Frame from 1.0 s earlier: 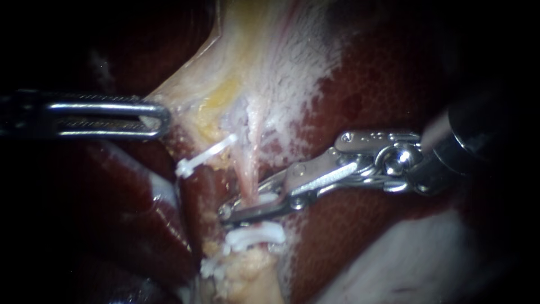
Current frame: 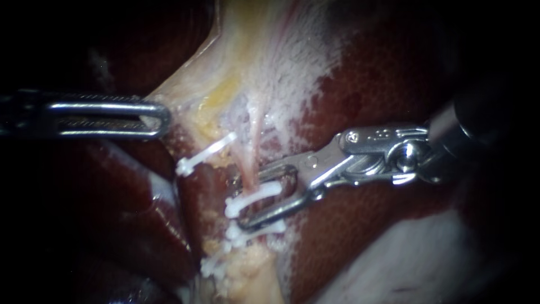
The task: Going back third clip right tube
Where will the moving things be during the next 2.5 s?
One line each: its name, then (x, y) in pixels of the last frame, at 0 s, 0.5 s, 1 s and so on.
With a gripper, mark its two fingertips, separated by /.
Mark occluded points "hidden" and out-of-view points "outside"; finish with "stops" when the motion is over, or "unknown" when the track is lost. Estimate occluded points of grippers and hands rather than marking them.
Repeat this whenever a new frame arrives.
white surgical clip: (252, 198) (252, 197) (253, 195) (258, 193) (266, 192) (269, 191)
yellowish gallbladder tissue: (229, 81) (228, 80) (227, 78) (230, 77) (238, 78) (244, 80)
left gripper: (168, 111)/(168, 124) (166, 108)/(166, 121) (165, 104)/(166, 117) (174, 104)/(175, 116) (197, 112)/(198, 123) (212, 119)/(213, 130)
right gripper: (233, 181)/(240, 225) (279, 164)/(288, 217) (316, 150)/(323, 206) (331, 144)/(338, 200) (330, 146)/(337, 202) (332, 148)/(338, 204)

